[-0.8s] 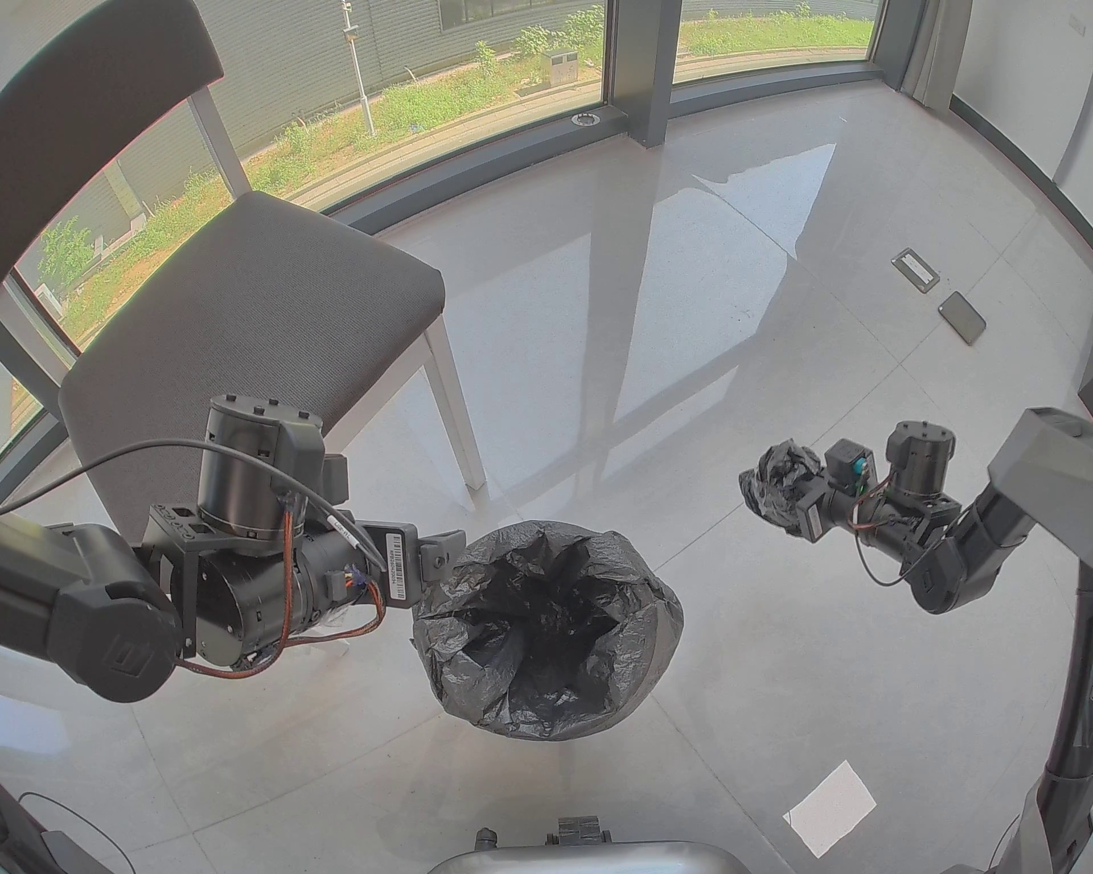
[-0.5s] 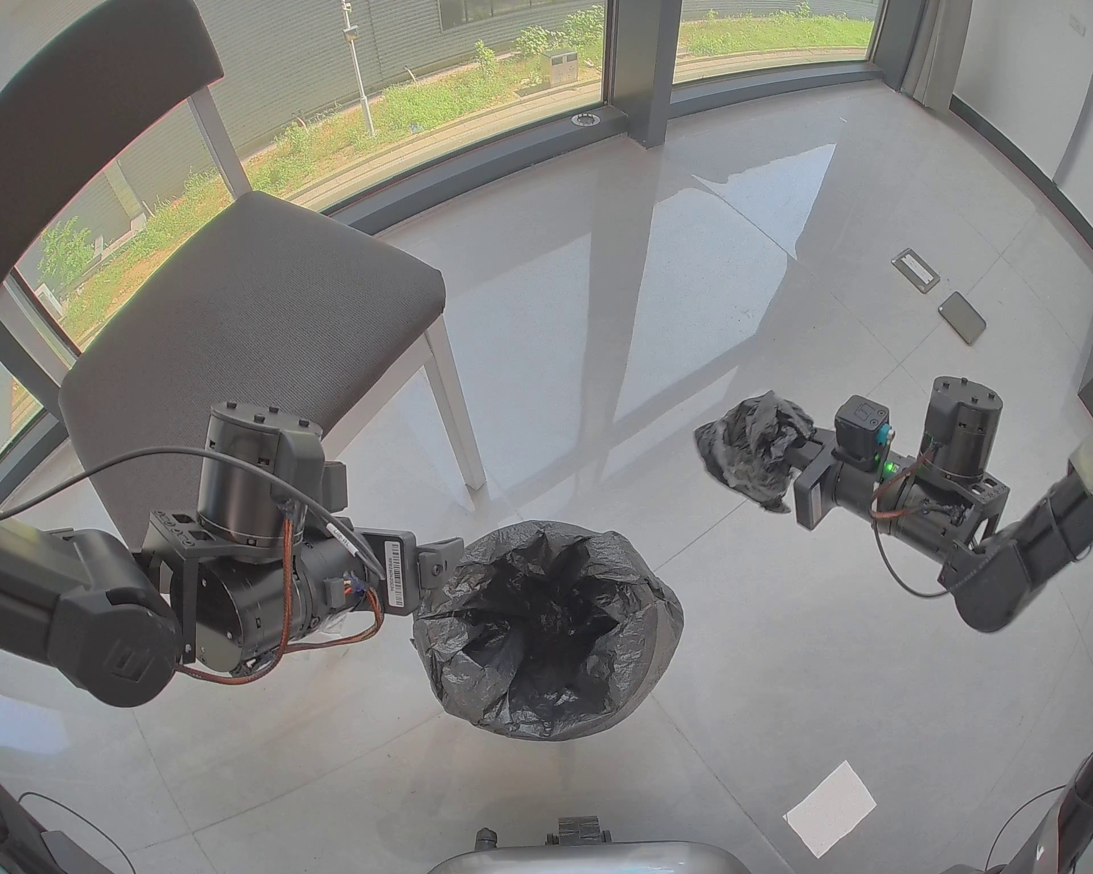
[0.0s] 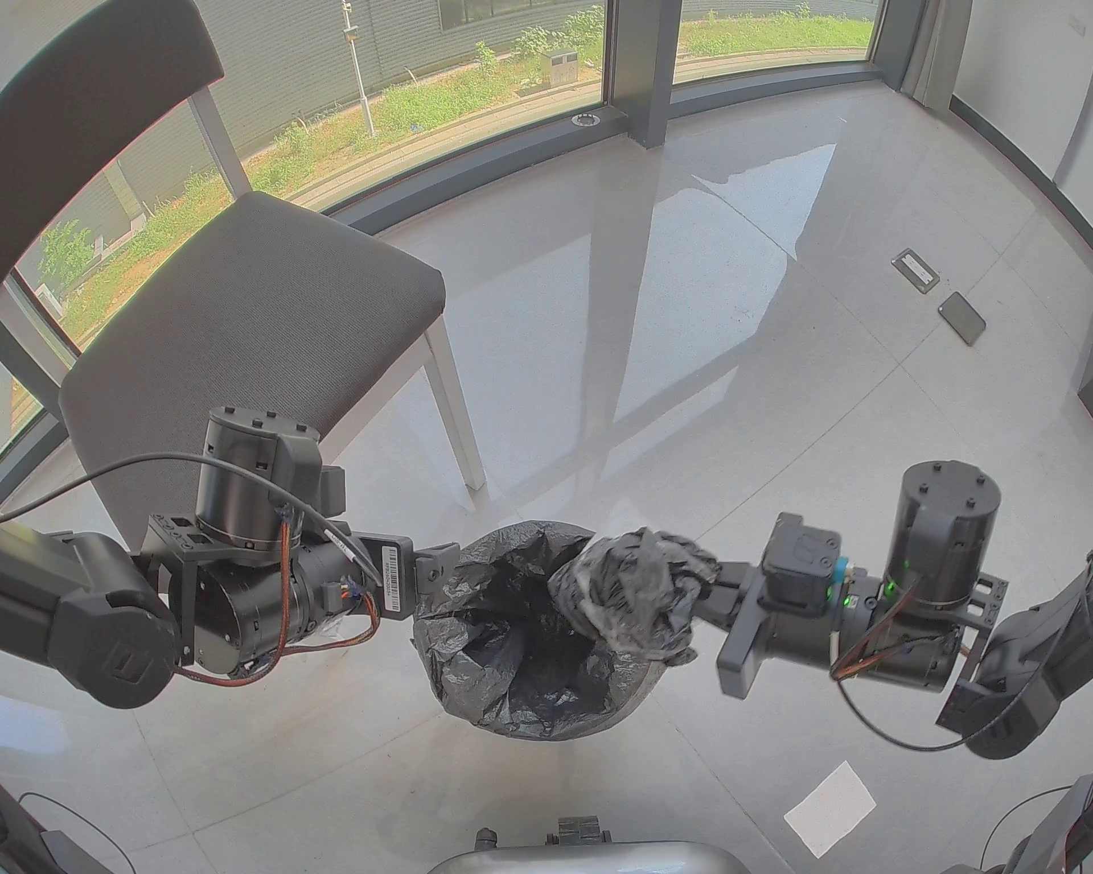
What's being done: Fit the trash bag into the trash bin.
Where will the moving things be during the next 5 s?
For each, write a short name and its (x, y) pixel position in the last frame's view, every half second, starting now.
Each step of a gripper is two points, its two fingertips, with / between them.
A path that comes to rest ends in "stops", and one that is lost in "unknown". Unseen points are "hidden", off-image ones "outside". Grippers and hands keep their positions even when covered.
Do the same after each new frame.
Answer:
crumpled black and white plastic bag: (634, 594) (610, 597) (586, 601) (562, 604) (544, 623) (529, 638) stops
robot's left gripper: (351, 543)/(456, 557) (349, 521)/(453, 539) (343, 510)/(447, 524) (341, 513)/(445, 528) (339, 518)/(443, 532) (329, 554)/(433, 577) (292, 558)/(397, 603) (101, 539)/(194, 575) outside outside outside
robot's right gripper: (645, 580)/(648, 574) (540, 637)/(543, 631) (562, 599)/(565, 595) (553, 597)/(563, 583) (531, 630)/(587, 551) (575, 587)/(643, 520) (744, 503)/(823, 452) (967, 487)/(1043, 446) outside outside (1070, 694)/outside

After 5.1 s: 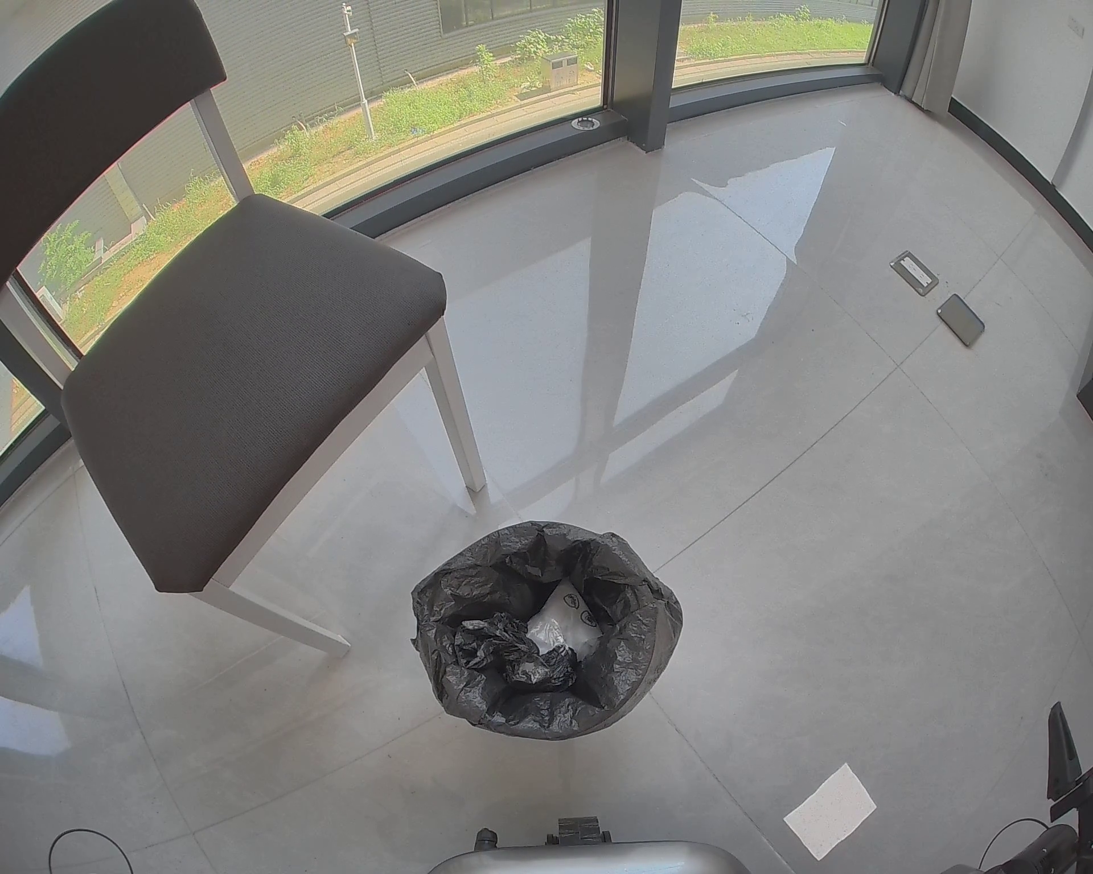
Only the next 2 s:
robot's left gripper: outside outside (39, 726)/(117, 767) (62, 740)/(143, 781) (60, 737)/(140, 779)
robot's right gripper: (1059, 704)/outside (1030, 732)/(1090, 690) (1027, 737)/(1086, 693) stops

